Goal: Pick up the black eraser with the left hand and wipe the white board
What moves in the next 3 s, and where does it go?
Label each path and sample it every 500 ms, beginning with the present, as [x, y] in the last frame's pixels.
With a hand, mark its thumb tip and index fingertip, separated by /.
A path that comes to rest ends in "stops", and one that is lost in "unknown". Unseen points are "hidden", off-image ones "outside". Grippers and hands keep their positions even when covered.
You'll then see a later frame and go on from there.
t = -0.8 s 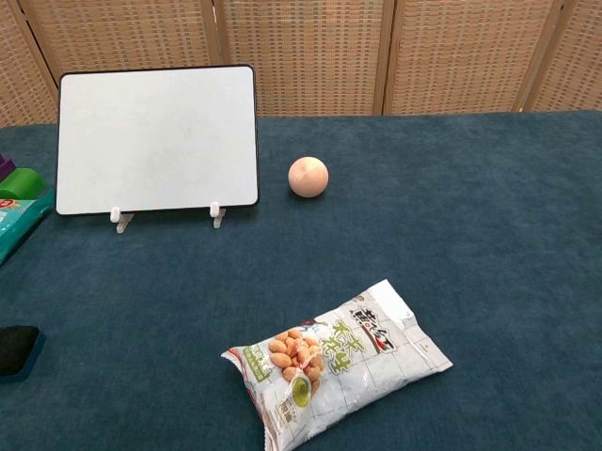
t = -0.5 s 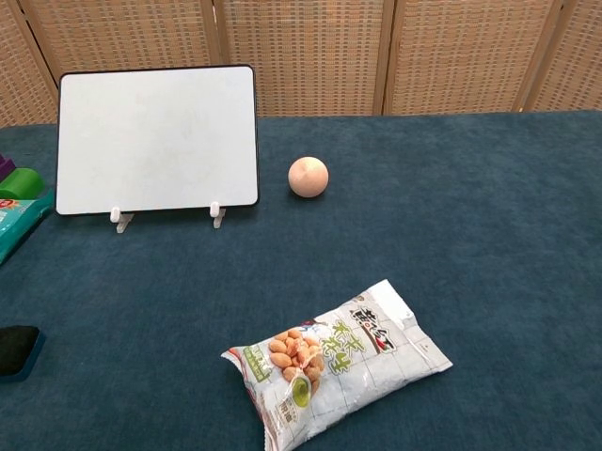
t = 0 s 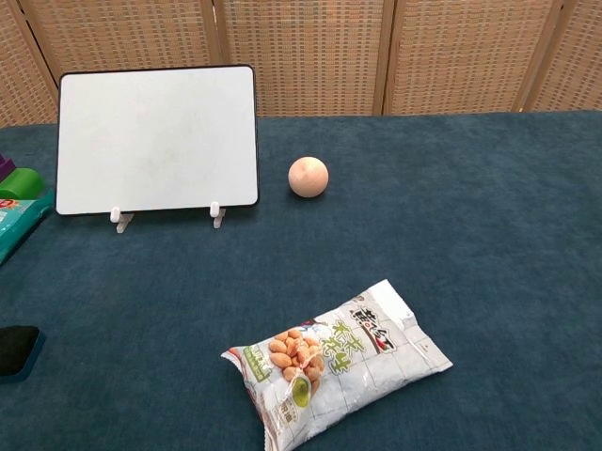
black eraser with blue base: [2, 353] [2, 353] [3, 352] [5, 263] [55, 146] [110, 98] [130, 108]
left robot hand: outside outside [0, 380]/[0, 318] [0, 294]/[2, 236] [52, 174]/[52, 122] [110, 121]/[109, 77] [130, 128]/[133, 62]

